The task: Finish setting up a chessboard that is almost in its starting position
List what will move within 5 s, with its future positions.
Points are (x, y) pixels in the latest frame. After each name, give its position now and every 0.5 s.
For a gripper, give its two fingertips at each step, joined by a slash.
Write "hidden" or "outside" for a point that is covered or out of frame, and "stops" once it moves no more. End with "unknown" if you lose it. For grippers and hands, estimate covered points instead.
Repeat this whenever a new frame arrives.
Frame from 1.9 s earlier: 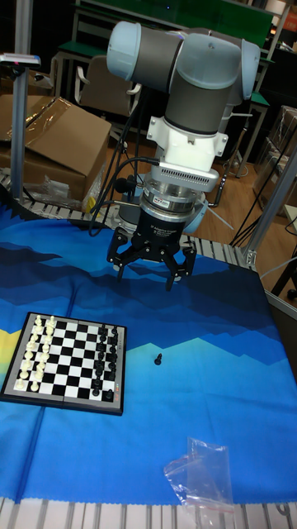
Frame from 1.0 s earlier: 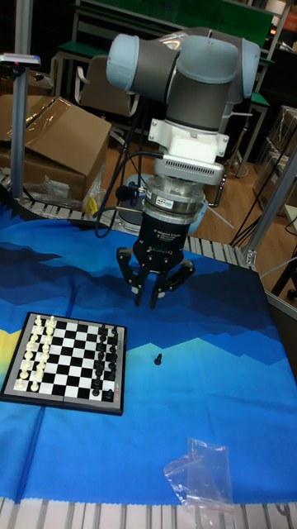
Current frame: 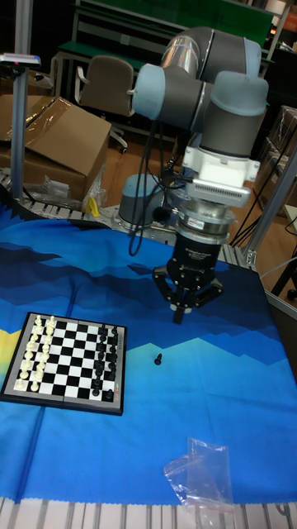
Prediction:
black two-finger gripper: (175, 323)/(179, 324) (183, 324)/(187, 325) (184, 326)/(187, 326) (182, 326)/(186, 327) (180, 329)/(183, 329) (177, 326)/(181, 327) (176, 322)/(180, 323) (176, 320)/(180, 321) (174, 325)/(177, 326) (168, 338)/(171, 339) (165, 346)/(168, 347)

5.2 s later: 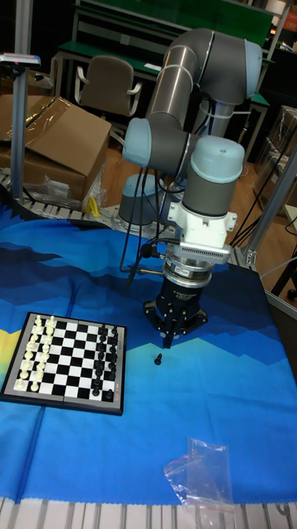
black two-finger gripper: (165, 348)/(168, 348) (161, 350)/(170, 352) (157, 353)/(171, 355) (153, 356)/(172, 359) (151, 358)/(169, 361) (150, 359)/(167, 362) (150, 359)/(166, 362) (150, 359)/(165, 362) (152, 360)/(165, 362) (153, 360)/(164, 362) (153, 360)/(163, 362)

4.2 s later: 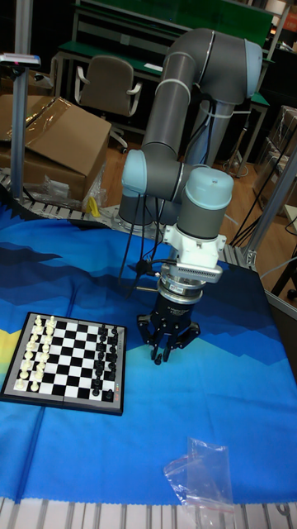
black chess piece: (158, 359) (158, 359) (157, 359) (156, 358) (152, 355) (146, 350) (143, 349) (140, 348) (138, 348) (130, 357) (126, 364)
black two-finger gripper: (153, 360)/(165, 362) (153, 360)/(164, 362) (154, 359)/(162, 362) (154, 359)/(161, 361) (150, 356)/(156, 357) (144, 351)/(151, 353) (141, 350)/(148, 351) (138, 349)/(145, 351) (135, 348)/(142, 350) (128, 358)/(135, 360) (124, 364)/(131, 366)

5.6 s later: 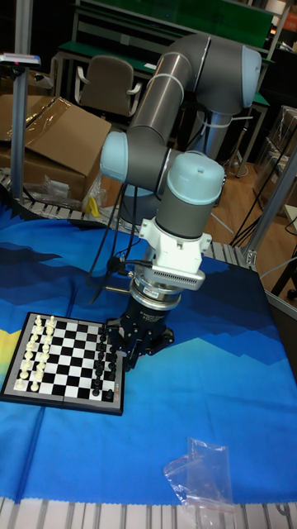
black chess piece: (128, 366) (129, 370) (130, 374) (130, 377) (129, 377) (128, 377) (128, 377) (127, 378) (127, 381) (126, 385) (121, 386)
black two-finger gripper: (125, 367)/(133, 369) (126, 371)/(134, 373) (127, 375)/(135, 376) (127, 377)/(135, 379) (126, 378)/(134, 379) (126, 378)/(133, 380) (126, 378)/(133, 379) (125, 379)/(133, 381) (124, 382)/(132, 383) (123, 386)/(131, 388) (119, 386)/(126, 388)

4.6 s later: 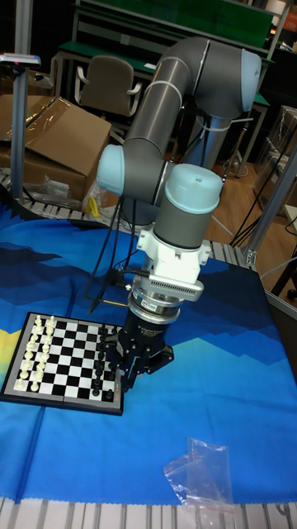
black chess piece: (125, 386) (120, 386) (114, 385) (112, 384) (112, 383) stops
black two-finger gripper: (123, 387)/(130, 389) (117, 386)/(125, 388) (112, 386)/(119, 387) (110, 384)/(118, 386) (109, 383)/(117, 385) stops

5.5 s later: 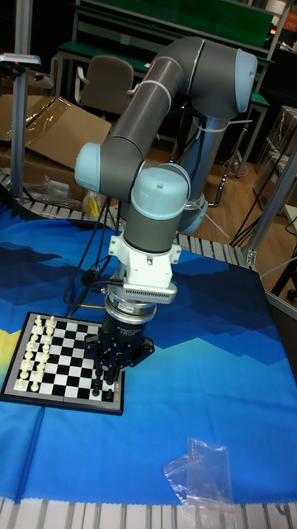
black two-finger gripper: (108, 380)/(115, 382) (108, 380)/(115, 381) (108, 379)/(115, 381) (108, 379)/(115, 380) (107, 379)/(115, 380) (107, 378)/(115, 380) (107, 378)/(116, 379) (107, 378)/(117, 379) (107, 376)/(118, 377) (114, 373)/(125, 374) (123, 369)/(133, 371)

